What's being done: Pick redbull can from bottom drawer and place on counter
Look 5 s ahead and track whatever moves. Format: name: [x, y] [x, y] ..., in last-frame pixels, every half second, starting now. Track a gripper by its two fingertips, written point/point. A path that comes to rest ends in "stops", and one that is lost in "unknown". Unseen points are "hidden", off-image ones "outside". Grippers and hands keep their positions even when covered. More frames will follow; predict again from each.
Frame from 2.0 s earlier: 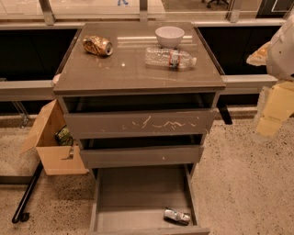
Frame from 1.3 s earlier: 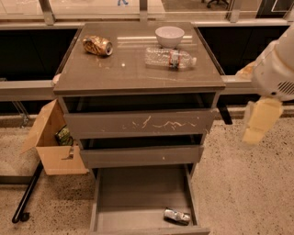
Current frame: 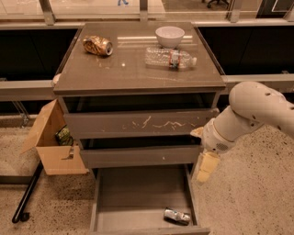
robot gripper: [191, 134]/[199, 183] [186, 138]/[194, 185] [184, 151]/[191, 196] [183, 164]/[189, 207] [180, 172]/[185, 213] [177, 178]/[181, 216] [175, 179]/[179, 217] [171, 184]/[176, 222] [170, 186]/[175, 224] stops

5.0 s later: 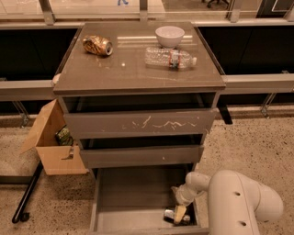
blue and silver Red Bull can: [177, 217] [176, 215] [174, 209] [176, 211] [176, 204] [177, 196] [177, 195] [181, 184] [187, 171] [184, 157] [182, 142]
robot gripper: [171, 188]/[176, 224] [170, 194]/[173, 223] [169, 200]/[170, 216] [171, 201]/[172, 217] [172, 196]/[174, 212] [172, 188]/[176, 205] [172, 188]/[175, 204] [176, 178]/[181, 194] [181, 163]/[188, 180] [176, 151]/[188, 167] [172, 139]/[187, 154]

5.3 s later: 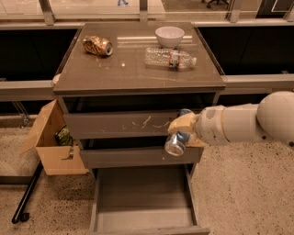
blue and silver Red Bull can: [180, 132] [181, 127] [176, 106] [168, 83] [159, 74] [150, 65] [143, 63] [137, 64] [131, 64] [125, 66] [119, 67]
robot gripper: [169, 131]/[187, 145] [170, 126]/[188, 139] [164, 106]/[182, 117] [156, 84]/[174, 93] [148, 75]/[166, 83] [140, 66]/[158, 73] [133, 64]/[152, 69] [127, 64]/[145, 68] [121, 65]/[139, 67] [112, 62]/[141, 68] [103, 60]/[143, 69]

